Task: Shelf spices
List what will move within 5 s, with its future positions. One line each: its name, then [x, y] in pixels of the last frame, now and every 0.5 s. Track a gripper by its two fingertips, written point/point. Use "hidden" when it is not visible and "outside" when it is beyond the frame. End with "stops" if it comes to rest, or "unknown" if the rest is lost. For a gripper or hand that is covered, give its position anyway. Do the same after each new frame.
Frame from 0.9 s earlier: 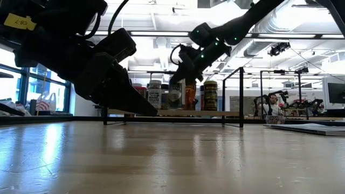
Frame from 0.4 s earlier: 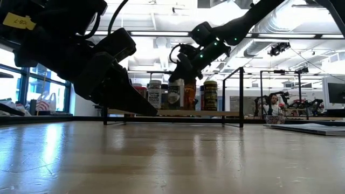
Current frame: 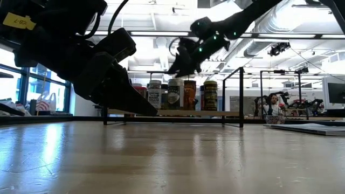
robot's left gripper: [153, 111]/[155, 112] [153, 111]/[155, 111] [160, 99]/[164, 96] [167, 90]/[173, 85] [168, 87]/[174, 82] [169, 83]/[175, 76] [144, 34]/[148, 27] [101, 22]/[102, 15] [81, 35]/[82, 26] [89, 46]/[86, 36] [94, 45]/[89, 36]
robot's right gripper: [167, 73]/[174, 78] [180, 47]/[185, 52] [234, 32]/[233, 44] outside/[274, 11] outside/[273, 18] outside/[268, 25] [280, 34]/[264, 52] [280, 38]/[264, 56] [280, 38]/[264, 57] [280, 38]/[264, 57] [288, 33]/[267, 51]

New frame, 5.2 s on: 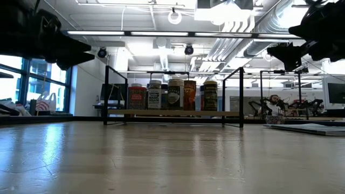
robot's left gripper: [95, 56]/[91, 49] [95, 58]/[92, 49] [95, 57]/[92, 49] [95, 57]/[92, 49] [95, 57]/[92, 49] [93, 50]/[88, 40] stops
robot's right gripper: [288, 33]/[267, 51] [288, 32]/[267, 52] [308, 20]/[277, 44] [283, 34]/[267, 51] [284, 37]/[267, 49] stops

